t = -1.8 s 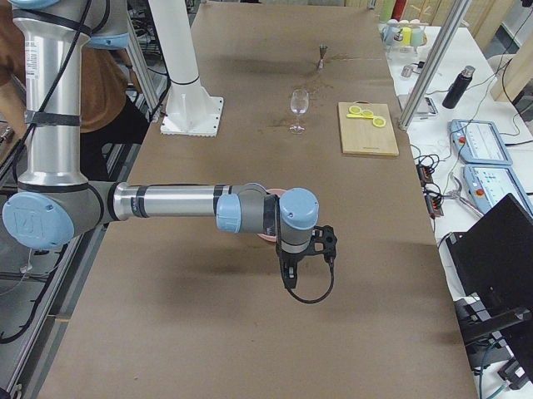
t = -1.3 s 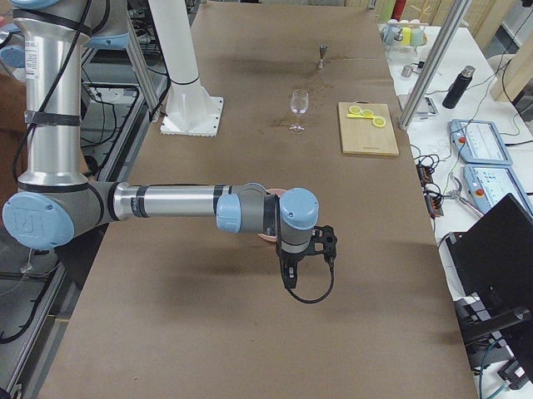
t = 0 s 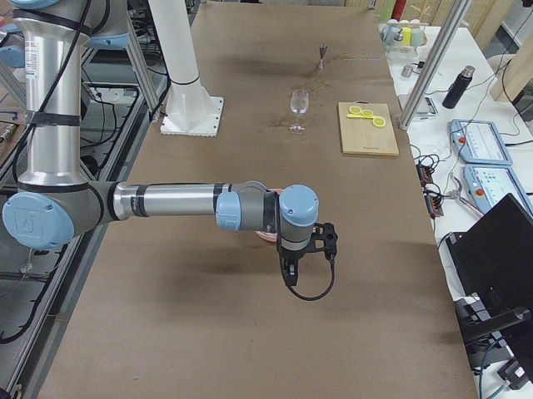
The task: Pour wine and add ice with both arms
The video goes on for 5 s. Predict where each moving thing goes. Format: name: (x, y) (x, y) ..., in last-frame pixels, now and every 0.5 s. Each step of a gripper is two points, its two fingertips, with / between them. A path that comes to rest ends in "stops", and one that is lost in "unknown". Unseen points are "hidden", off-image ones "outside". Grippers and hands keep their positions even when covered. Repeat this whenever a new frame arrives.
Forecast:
robot's left gripper: outside outside outside (308, 2)/(309, 8) (303, 26)/(305, 34) (304, 42)/(307, 51) (308, 50)/(312, 59) (311, 56)/(316, 66) (313, 57)/(317, 67) (314, 55)/(319, 66) (317, 56)/(322, 66)

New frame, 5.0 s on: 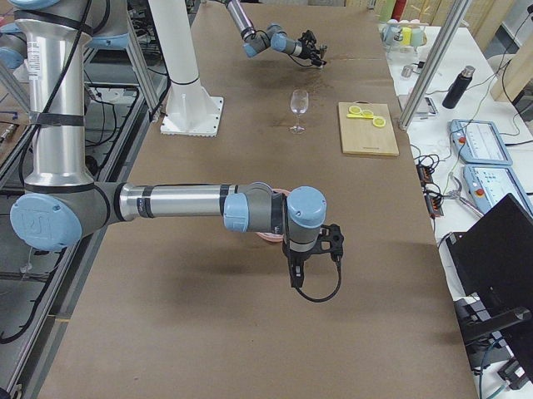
steel jigger: (321, 57) (321, 57) (321, 56) (322, 47) (322, 37) (311, 45) (298, 55) (288, 64) (287, 67) (285, 71) (285, 74)
robot's left gripper: (317, 56)/(322, 66) (319, 57)/(324, 66) (322, 60)/(323, 63) (326, 51)/(328, 53) (324, 41)/(325, 43) (313, 53)/(313, 56) (298, 65)/(298, 67) (290, 71)/(289, 74) (287, 78)/(286, 81) (285, 80)/(284, 82) (285, 84)/(284, 86)

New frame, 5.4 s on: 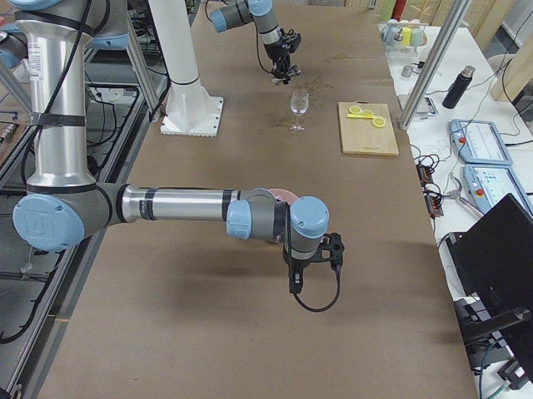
steel jigger: (286, 76) (288, 78) (288, 77) (289, 74) (290, 72) (290, 70) (291, 68) (296, 62) (304, 54) (313, 46) (323, 37)
robot's left gripper: (287, 84)/(285, 87) (288, 85)/(287, 89) (287, 84)/(285, 87) (286, 79)/(283, 83) (287, 76)/(284, 80) (289, 71)/(286, 75) (289, 70)/(286, 73) (293, 67)/(290, 71) (304, 59)/(303, 63) (313, 54)/(313, 56) (323, 43)/(324, 45)
robot's right gripper: (293, 256)/(293, 286) (294, 256)/(294, 286) (295, 254)/(295, 284) (296, 253)/(296, 282) (295, 253)/(296, 283) (296, 253)/(296, 282) (296, 251)/(297, 281) (296, 251)/(297, 281) (299, 249)/(300, 279) (301, 246)/(303, 276) (301, 244)/(303, 273)

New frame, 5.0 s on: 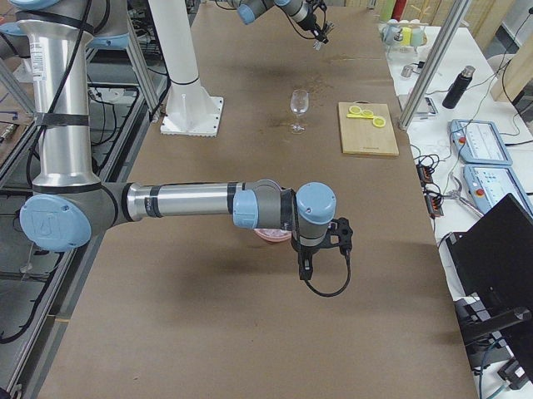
steel jigger: (323, 37) (319, 45) (314, 53) (310, 61) (310, 65) stops
robot's left gripper: (323, 43)/(324, 45) (319, 50)/(321, 52) (310, 64)/(312, 66) (310, 66)/(312, 68) (310, 68)/(312, 70) (309, 67)/(313, 71) (307, 61)/(313, 70) (302, 50)/(307, 61) (306, 35)/(310, 47) (320, 21)/(321, 33) (329, 12)/(329, 24)
robot's right gripper: (301, 243)/(303, 273) (302, 242)/(304, 271) (302, 241)/(304, 271) (302, 241)/(304, 271) (302, 241)/(304, 271) (302, 241)/(304, 271) (303, 240)/(305, 269) (304, 234)/(307, 263) (307, 196)/(310, 224) (299, 178)/(304, 203) (283, 189)/(292, 210)

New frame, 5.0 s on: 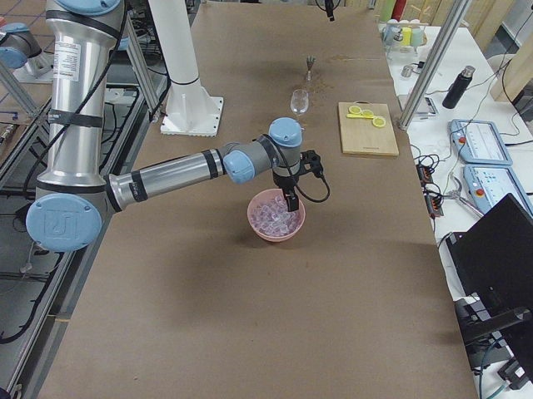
clear ice cube: (285, 217) (285, 217) (285, 217) (285, 216) (284, 215) (284, 214) (292, 185) (303, 144) (304, 111) (298, 94) (297, 93)
robot's left gripper: (329, 12)/(329, 24) (327, 15)/(327, 27) (324, 17)/(325, 29) (324, 17)/(325, 29) (325, 17)/(325, 28) (325, 17)/(325, 28) (326, 11)/(327, 23) outside/(326, 10) outside/(322, 7) stops
robot's right gripper: (282, 189)/(291, 210) (273, 196)/(284, 215) (271, 201)/(283, 220) (271, 206)/(281, 221) (271, 210)/(278, 222) (274, 212)/(278, 218) (286, 192)/(289, 198) (305, 143)/(306, 149) (308, 99)/(307, 105) (301, 87)/(300, 93) (298, 86)/(297, 92)

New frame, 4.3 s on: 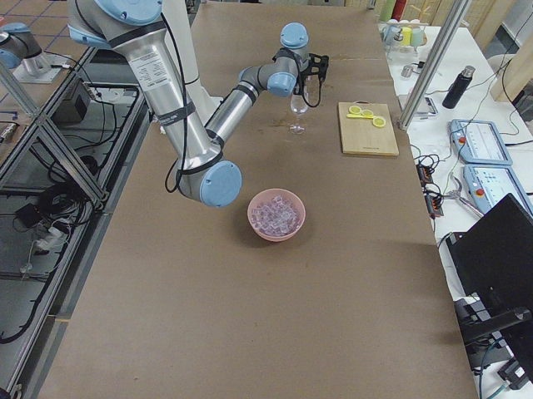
clear ice cube: (298, 94) (298, 93) (297, 92) (297, 93) (298, 101) (299, 109) stops
robot's left gripper: outside/(323, 5) outside/(324, 5) outside/(324, 5) outside/(324, 5) outside/(324, 4) outside outside outside outside outside outside
robot's right gripper: (303, 89)/(302, 94) (299, 86)/(298, 92) (299, 86)/(298, 91) (299, 86)/(298, 92) (304, 80)/(301, 98) (305, 101)/(306, 119) (303, 147)/(308, 168) (304, 207)/(309, 232) (311, 250)/(315, 279) (308, 260)/(310, 290) (308, 262)/(310, 292)

